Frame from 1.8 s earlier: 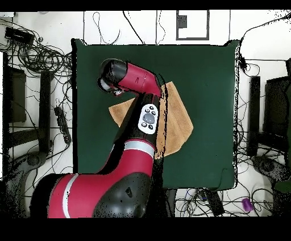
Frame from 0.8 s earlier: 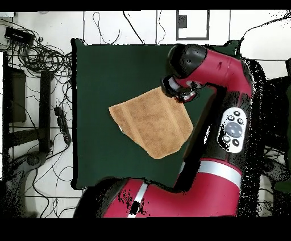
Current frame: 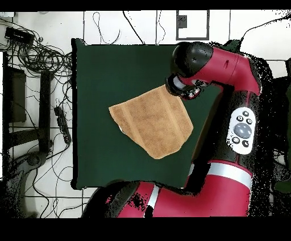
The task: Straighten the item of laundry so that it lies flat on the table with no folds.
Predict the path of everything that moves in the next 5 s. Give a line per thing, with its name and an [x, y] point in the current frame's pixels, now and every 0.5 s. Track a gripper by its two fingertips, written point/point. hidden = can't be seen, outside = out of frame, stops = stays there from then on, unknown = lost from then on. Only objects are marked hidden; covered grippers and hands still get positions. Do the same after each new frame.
gripper: [184, 95]/[184, 95] [178, 89]/[178, 89] [176, 88]/[176, 88] [179, 84]/[179, 84] [176, 82]/[176, 82] [171, 78]/[172, 79] [164, 74]/[170, 80] [160, 72]/[166, 77] [161, 72]/[168, 78] [165, 77]/[172, 83] [167, 83]/[174, 90]

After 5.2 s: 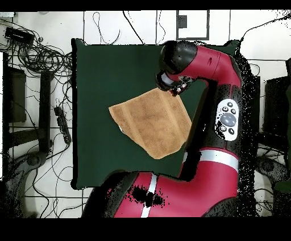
gripper: [168, 86]/[175, 93] [170, 87]/[176, 94] [173, 88]/[179, 95] [174, 87]/[181, 94] [173, 86]/[180, 92] [169, 90]/[175, 96] [164, 92]/[170, 98] [164, 92]/[170, 97] [164, 92]/[170, 97] [167, 93]/[167, 93] [167, 93]/[167, 93]

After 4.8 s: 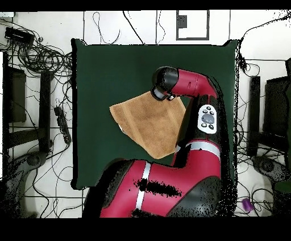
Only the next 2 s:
orange towel: [154, 119] [154, 119] [154, 118] [155, 116] [156, 112]
gripper: [167, 93]/[167, 93] [167, 92]/[167, 92] [167, 90]/[167, 90] [168, 87]/[168, 87] [168, 82]/[168, 82]

